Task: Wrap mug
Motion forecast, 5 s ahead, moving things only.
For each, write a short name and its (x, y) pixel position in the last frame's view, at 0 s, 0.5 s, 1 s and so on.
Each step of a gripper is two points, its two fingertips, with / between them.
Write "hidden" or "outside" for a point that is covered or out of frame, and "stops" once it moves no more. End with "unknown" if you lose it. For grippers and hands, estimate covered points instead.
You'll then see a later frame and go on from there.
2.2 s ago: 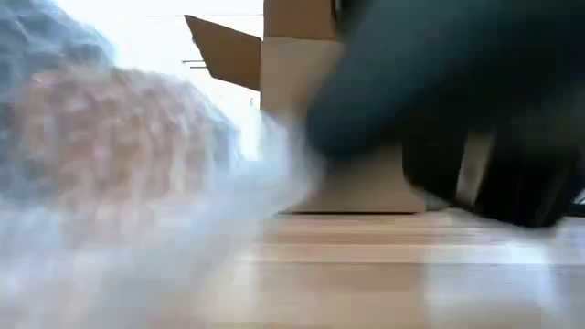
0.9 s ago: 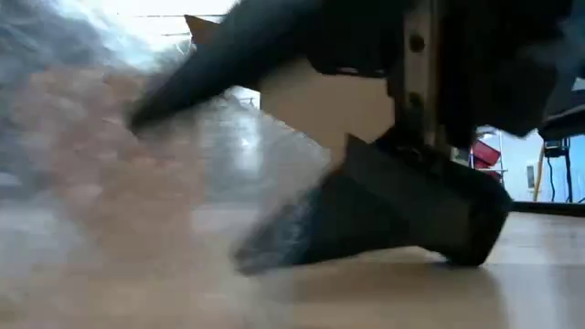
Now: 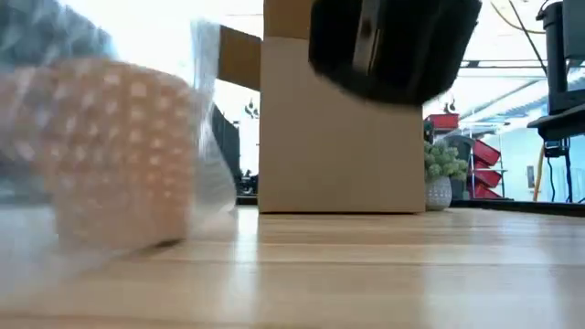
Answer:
orange mug: (108, 154) (5, 172) (5, 172) (6, 173) (7, 174) (7, 174) (14, 174) (23, 141) (23, 59) (34, 138) (48, 160)
bubble wrap sheet: (105, 151) (137, 123) (210, 128) (225, 130) (238, 133) (238, 133) (229, 133) (206, 135) (183, 142) stops
left gripper: outside outside outside outside outside outside outside outside (41, 37)/(55, 32) (45, 137)/(61, 127) (57, 137)/(73, 135)

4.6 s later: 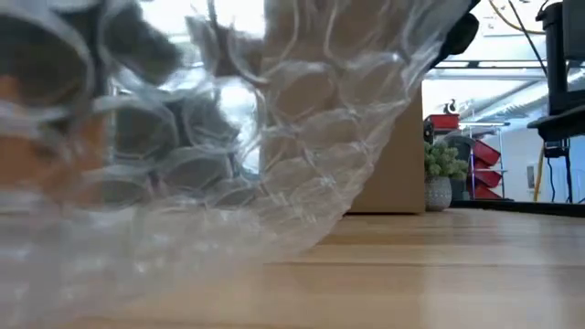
orange mug: (37, 154) (49, 160) (53, 162) stops
bubble wrap sheet: (183, 142) (183, 142) (183, 142) (182, 142) (180, 142) (177, 142) (170, 140) (146, 130) (123, 119) (123, 123) (136, 143)
left gripper: (46, 157)/(62, 146) (55, 133)/(74, 132) (50, 119)/(78, 119) outside outside outside outside outside outside outside outside
right gripper: outside outside outside outside outside outside outside outside outside (169, 4)/(174, 9) (187, 53)/(194, 59)

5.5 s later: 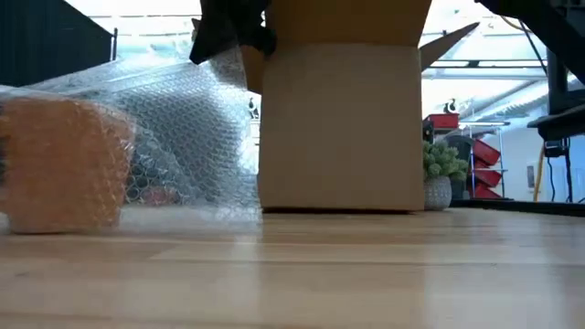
bubble wrap sheet: (133, 148) (133, 148) (133, 149) (126, 152) (112, 157) (117, 156) stops
left gripper: outside outside outside (59, 130)/(87, 126) (59, 144)/(87, 140) (52, 139)/(80, 134) (47, 119)/(81, 114) (57, 101)/(84, 98) (70, 84)/(86, 83) (62, 48)/(83, 46) (48, 8)/(80, 4)
right gripper: (191, 58)/(197, 64) (191, 59)/(197, 65) (190, 59)/(197, 65) (191, 61)/(201, 68) (191, 63)/(208, 74) (191, 63)/(210, 75) (195, 59)/(215, 71) outside outside outside outside

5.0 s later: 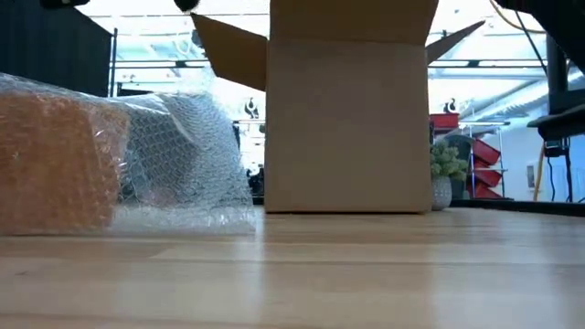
orange mug: (45, 163) (45, 163) (45, 163) (45, 163) (45, 163) (45, 163) (45, 163) (79, 163) (137, 163) (239, 157) (284, 151)
bubble wrap sheet: (119, 155) (119, 155) (119, 155) (119, 155) (119, 155) (119, 155) (109, 158) (110, 157) (123, 153) (161, 154) (186, 150)
left gripper: (48, 8)/(80, 4) (47, 8)/(80, 4) (44, 9)/(81, 5) (41, 10)/(80, 12) (40, 15)/(76, 29) (42, 20)/(73, 42) (43, 20)/(74, 41) (46, 20)/(77, 41) (48, 20)/(81, 40) outside outside
right gripper: outside outside (58, 12)/(52, 43) (117, 22)/(111, 54) (176, 13)/(186, 27) (117, 6)/(152, 40) (99, 64)/(148, 105) (119, 105)/(162, 134) (155, 111)/(187, 130) (216, 87)/(251, 101) (244, 63)/(282, 77)

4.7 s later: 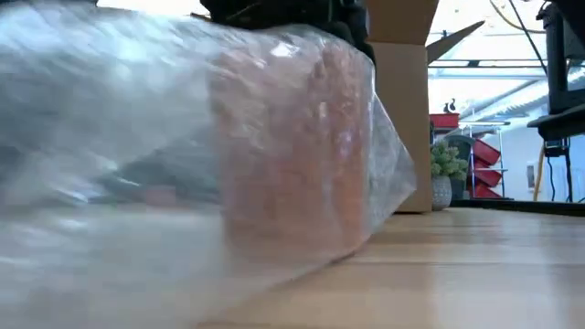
orange mug: (292, 154) (279, 149) (278, 149) (277, 149) (274, 148) (271, 147) (267, 148) stops
bubble wrap sheet: (183, 155) (187, 146) (187, 146) (187, 146) (190, 148) (192, 151) (187, 142) stops
right gripper: (247, 69)/(288, 82) (242, 59)/(279, 73) (240, 55)/(274, 66) (238, 50)/(270, 59) (233, 41)/(263, 53) (229, 32)/(256, 46) (229, 9)/(251, 20) outside outside outside outside

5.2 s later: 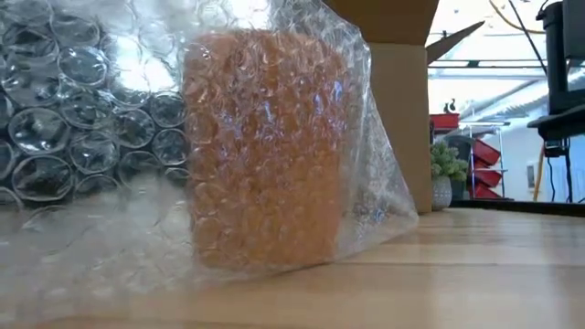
orange mug: (265, 148) (265, 148) (265, 148) (265, 148) (265, 148) (266, 148) (261, 148) (244, 149) (222, 150) (207, 155) (195, 160)
bubble wrap sheet: (186, 142) (186, 142) (186, 142) (186, 142) (186, 142) (186, 143) (177, 138) (160, 126) (149, 120) (140, 129) (133, 142)
right gripper: outside (265, 0)/(288, 32) (261, 0)/(285, 37) (261, 0)/(285, 37) (261, 0)/(285, 37) (259, 5)/(283, 42) (241, 21)/(266, 61) (209, 37)/(237, 79) (183, 48)/(211, 82) (172, 54)/(202, 88) (165, 59)/(197, 96)

